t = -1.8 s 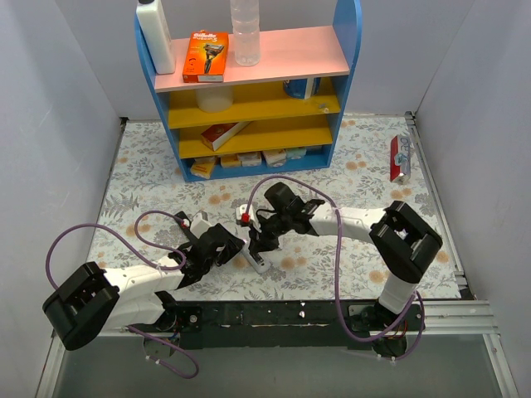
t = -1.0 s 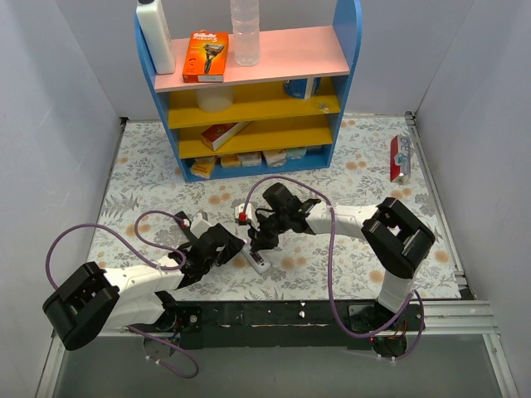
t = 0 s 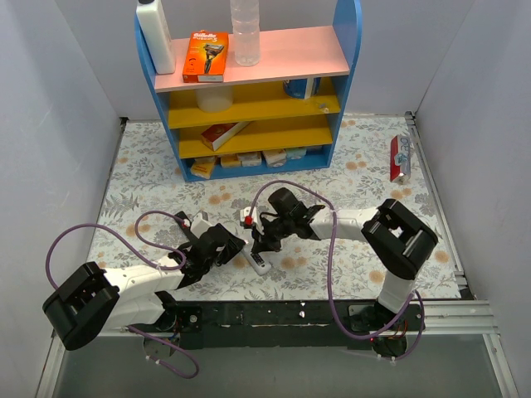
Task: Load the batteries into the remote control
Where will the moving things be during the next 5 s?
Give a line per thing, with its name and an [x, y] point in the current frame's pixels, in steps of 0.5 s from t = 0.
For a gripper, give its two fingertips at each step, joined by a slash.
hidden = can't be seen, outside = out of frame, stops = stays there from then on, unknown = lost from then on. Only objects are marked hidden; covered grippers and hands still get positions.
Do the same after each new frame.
robot's left gripper: [237, 246]/[243, 241] [236, 244]/[244, 237] [229, 240]/[239, 229] [218, 242]/[234, 226] [217, 242]/[234, 226] [217, 242]/[234, 226] [217, 243]/[234, 227] [217, 243]/[234, 227] [216, 242]/[232, 226] [208, 243]/[224, 226] [207, 244]/[223, 226]
robot's right gripper: [252, 252]/[252, 252] [254, 253]/[254, 251] [260, 235]/[266, 225] [282, 246]/[296, 241] [272, 249]/[289, 243] [274, 245]/[287, 240] [282, 248]/[288, 245] [273, 247]/[278, 243] [261, 256]/[266, 251] [260, 259]/[265, 254] [260, 260]/[264, 255]

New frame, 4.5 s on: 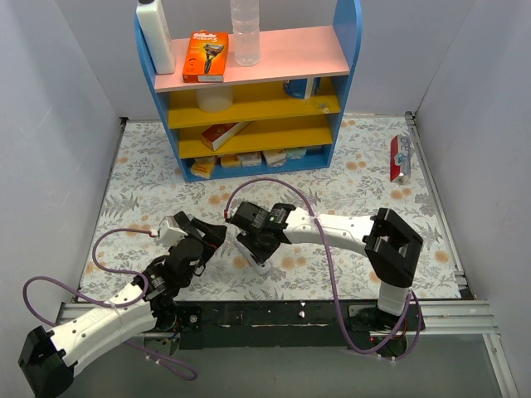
robot's left gripper: [208, 243]/[224, 226] [207, 244]/[223, 226] [207, 244]/[223, 226] [207, 243]/[223, 226] [207, 243]/[223, 225] [207, 243]/[223, 226] [208, 245]/[224, 227] [209, 244]/[226, 227] [194, 215]/[211, 196] [98, 199]/[116, 176] [82, 214]/[102, 187]
robot's right gripper: [260, 259]/[265, 254] [260, 261]/[264, 255] [261, 262]/[265, 257] [260, 261]/[264, 256] [256, 262]/[264, 253] [257, 258]/[265, 249] [262, 262]/[268, 255] [261, 257]/[269, 247] [319, 187]/[347, 184] [392, 181]/[426, 186] [406, 185]/[442, 192]

